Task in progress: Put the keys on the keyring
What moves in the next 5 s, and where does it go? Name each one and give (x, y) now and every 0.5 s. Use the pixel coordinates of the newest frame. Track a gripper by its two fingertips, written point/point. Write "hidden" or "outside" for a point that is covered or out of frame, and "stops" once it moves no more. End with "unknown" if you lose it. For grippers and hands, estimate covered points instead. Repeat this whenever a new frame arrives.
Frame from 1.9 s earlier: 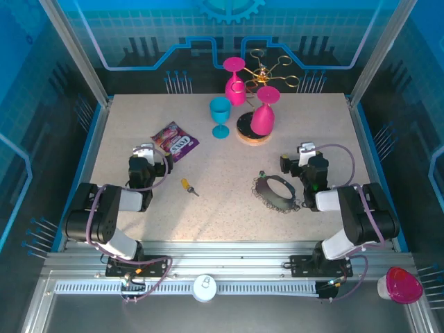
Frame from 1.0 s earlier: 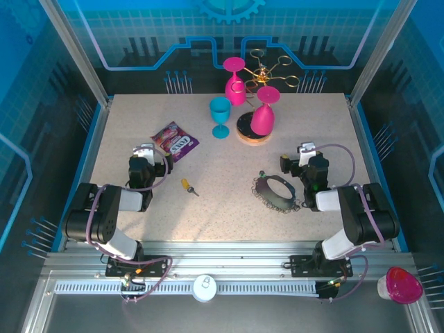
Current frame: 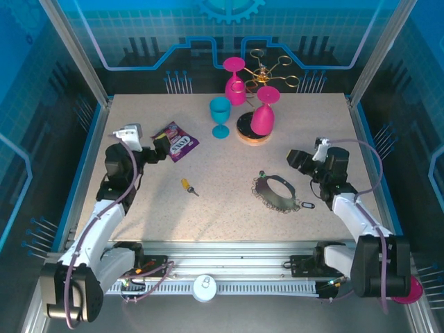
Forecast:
metal keyring holder with rings: (276, 193) (276, 193) (276, 193) (276, 193) (276, 193) (275, 192) (275, 191) (246, 185) (243, 187) (241, 189) (239, 189)
robot's left gripper: (140, 136)/(164, 135) (184, 164)/(205, 164) (218, 190)/(240, 191) (219, 188)/(240, 187) (218, 187)/(239, 186) (217, 188)/(238, 186) (211, 186)/(233, 184) (197, 169)/(221, 181) (221, 178)/(233, 204) (227, 185)/(234, 200) (231, 190)/(232, 193)
robot's right gripper: (289, 152)/(300, 156) (283, 191)/(295, 195) (277, 201)/(282, 203) (272, 201)/(275, 203) (270, 202)/(273, 204) (269, 203)/(270, 203) (272, 198)/(272, 198) (255, 176)/(255, 176) (246, 181)/(247, 180) (241, 182)/(241, 181) (241, 182)/(241, 182)

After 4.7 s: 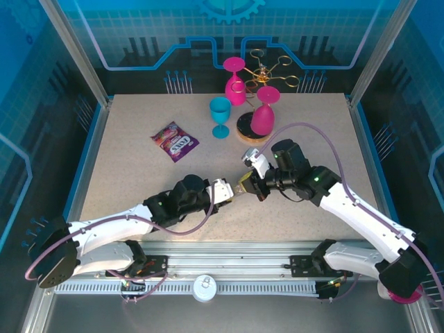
metal keyring holder with rings: (240, 189) (239, 189) (238, 188) (236, 186) (231, 189) (225, 194) (223, 189) (228, 191) (224, 195) stops
robot's left gripper: (229, 189)/(232, 195) (231, 190)/(232, 192) (230, 189)/(231, 192) (229, 186)/(232, 195) (213, 178)/(224, 199) (209, 160)/(215, 171) (224, 167)/(226, 179) (225, 178)/(225, 190) (224, 180)/(224, 189) (223, 186)/(222, 190) (215, 176)/(217, 188)
robot's right gripper: (241, 183)/(241, 183) (241, 182)/(241, 181) (239, 184)/(240, 182) (240, 183)/(240, 182) (237, 178)/(238, 177) (232, 181)/(232, 180) (232, 177)/(232, 176) (233, 180)/(233, 179) (232, 182)/(232, 181) (232, 181)/(232, 180) (233, 178)/(233, 177)

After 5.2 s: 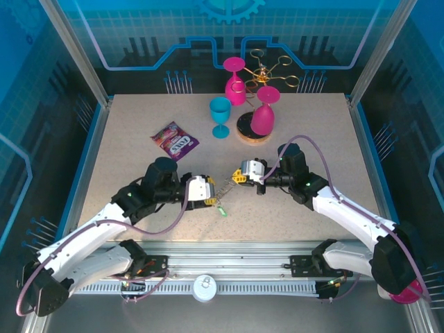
metal keyring holder with rings: (225, 191) (228, 188) (230, 187) (227, 191) (229, 198) (231, 205) (229, 204) (228, 202) (228, 202) stops
robot's left gripper: (215, 185)/(216, 198) (216, 179)/(218, 194) (217, 179)/(218, 193) (216, 173)/(219, 182) (225, 178)/(226, 188) (229, 187)/(228, 198) (230, 186)/(229, 194) (230, 186)/(230, 193) (228, 186)/(228, 192) (229, 183)/(229, 190) (230, 184)/(230, 189)
robot's right gripper: (234, 177)/(234, 177) (234, 175)/(234, 175) (233, 173)/(234, 173) (234, 177)/(234, 176) (234, 185)/(234, 185) (236, 190)/(236, 189) (234, 189)/(234, 188) (233, 188)/(233, 187) stops

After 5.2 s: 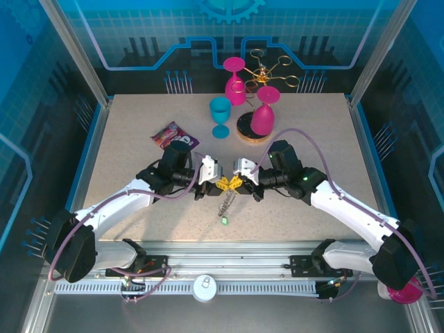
metal keyring holder with rings: (228, 198) (226, 194) (224, 184) (222, 190) (219, 197) (218, 202) (217, 200) (220, 200) stops
robot's left gripper: (230, 187)/(230, 188) (224, 183)/(224, 183) (221, 167)/(221, 167) (223, 168)/(223, 168) (216, 187)/(217, 187) (216, 191)/(216, 191) (217, 191)/(217, 191) (219, 189)/(219, 190) (220, 189)/(220, 189) (215, 186)/(216, 196) (221, 192)/(222, 199)
robot's right gripper: (230, 186)/(230, 186) (235, 187)/(238, 176) (241, 180)/(245, 171) (233, 193)/(235, 186) (240, 185)/(241, 180) (231, 190)/(231, 184) (229, 188)/(229, 184) (227, 190)/(227, 185) (225, 189)/(225, 187) (226, 190)/(226, 189) (227, 193)/(227, 193)

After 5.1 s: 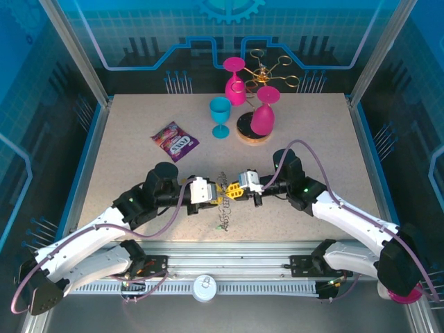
robot's left gripper: (222, 192)/(223, 198) (224, 193)/(224, 194) (223, 194)/(223, 194) (222, 196)/(222, 196) (222, 194)/(222, 194) (222, 195)/(222, 195) (222, 193)/(222, 195) (221, 188)/(221, 195) (221, 193)/(221, 193) (222, 194)/(222, 194) (220, 183)/(223, 200)

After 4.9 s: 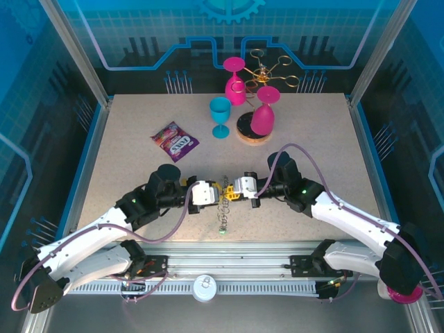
metal keyring holder with rings: (224, 202) (232, 199) (233, 200) (232, 199) (233, 199) (234, 199) (233, 199) (233, 200) (234, 200) (234, 203) (232, 207)
key with yellow tag: (189, 187) (189, 187) (189, 187) (189, 187) (189, 187) (189, 187) (189, 187) (189, 187) hidden hidden (211, 187)
robot's left gripper: (222, 190)/(223, 197) (190, 162)/(206, 178) (173, 191)/(189, 185) (177, 187)/(188, 181) (187, 188)/(196, 183) (188, 189)/(194, 186) (189, 189)/(192, 187) (187, 189)/(189, 188) (184, 183)/(184, 183) (194, 167)/(195, 168) (210, 184)/(210, 184)
robot's right gripper: (225, 194)/(225, 194) (231, 191)/(231, 191) (233, 192)/(234, 191) (234, 191)/(234, 190) (234, 191)/(234, 191) (235, 191)/(235, 190) (235, 191)/(235, 190) (235, 192)/(235, 191) (235, 193)/(235, 192) (235, 195)/(235, 194) (233, 200)/(233, 199)

